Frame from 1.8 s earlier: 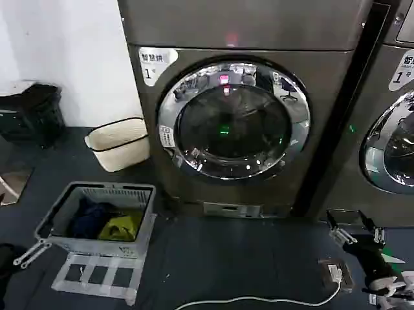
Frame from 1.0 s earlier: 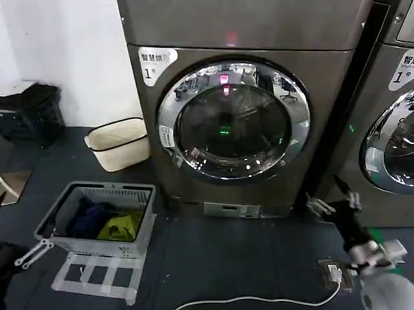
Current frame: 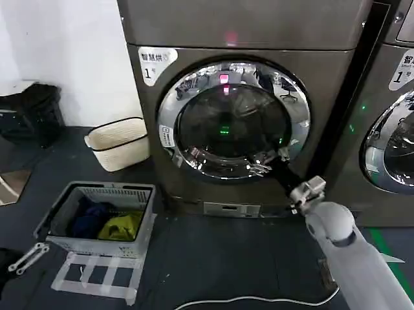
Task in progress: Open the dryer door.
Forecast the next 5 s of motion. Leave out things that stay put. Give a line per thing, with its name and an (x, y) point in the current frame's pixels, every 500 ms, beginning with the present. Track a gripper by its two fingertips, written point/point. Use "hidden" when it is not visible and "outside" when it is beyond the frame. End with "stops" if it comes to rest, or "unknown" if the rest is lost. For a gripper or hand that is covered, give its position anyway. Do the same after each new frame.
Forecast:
round chrome and glass dryer door: (234, 121) (234, 121) (234, 121) (234, 121) (234, 121) (236, 121) (235, 122) (233, 123) (232, 128) (232, 135) (232, 138)
left gripper: (0, 197)/(49, 225) (0, 198)/(49, 227) (0, 199)/(48, 228) (0, 200)/(49, 229) (0, 200)/(49, 229) (0, 201)/(49, 230) (0, 200)/(49, 229) (0, 200)/(50, 229) (2, 190)/(54, 210) (12, 164)/(62, 179) (34, 142)/(85, 155)
right gripper: (241, 155)/(264, 138) (226, 148)/(249, 132) (208, 144)/(232, 128) (186, 146)/(212, 127) (173, 143)/(196, 127) (168, 141)/(188, 125) (164, 148)/(183, 129) (160, 154)/(179, 133) (162, 169)/(178, 144) (171, 189)/(182, 158) (185, 213)/(189, 176)

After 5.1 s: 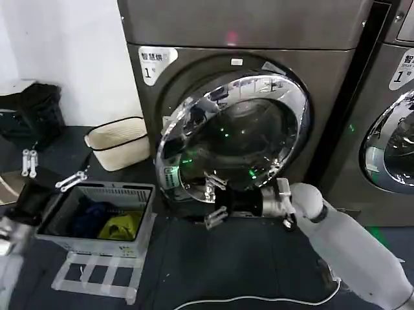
round chrome and glass dryer door: (232, 139) (232, 139) (232, 139) (232, 140) (237, 146) (245, 160) (294, 187) (356, 184) (383, 176) (387, 175) (387, 174)
left gripper: (39, 139)/(91, 151) (44, 134)/(96, 143) (94, 114)/(122, 134) (137, 114)/(159, 144) (173, 122)/(189, 157) (207, 132)/(221, 170) (257, 149)/(278, 185) (315, 154)/(334, 189) (338, 161)/(352, 192) (316, 155)/(333, 187) (285, 147)/(306, 179)
right gripper: (188, 218)/(191, 180) (193, 210)/(189, 171) (192, 210)/(188, 171) (231, 221)/(237, 180) (304, 220)/(322, 180) outside outside outside outside outside outside

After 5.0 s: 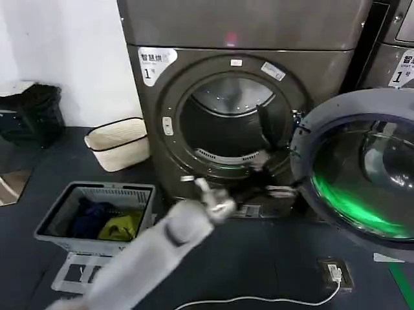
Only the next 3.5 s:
left gripper: (285, 147)/(306, 179) (188, 167)/(213, 188) (116, 197)/(132, 207) (85, 211)/(90, 215) (76, 193)/(79, 197) (76, 188)/(79, 192) (80, 192)/(82, 196) (83, 196)/(86, 199)

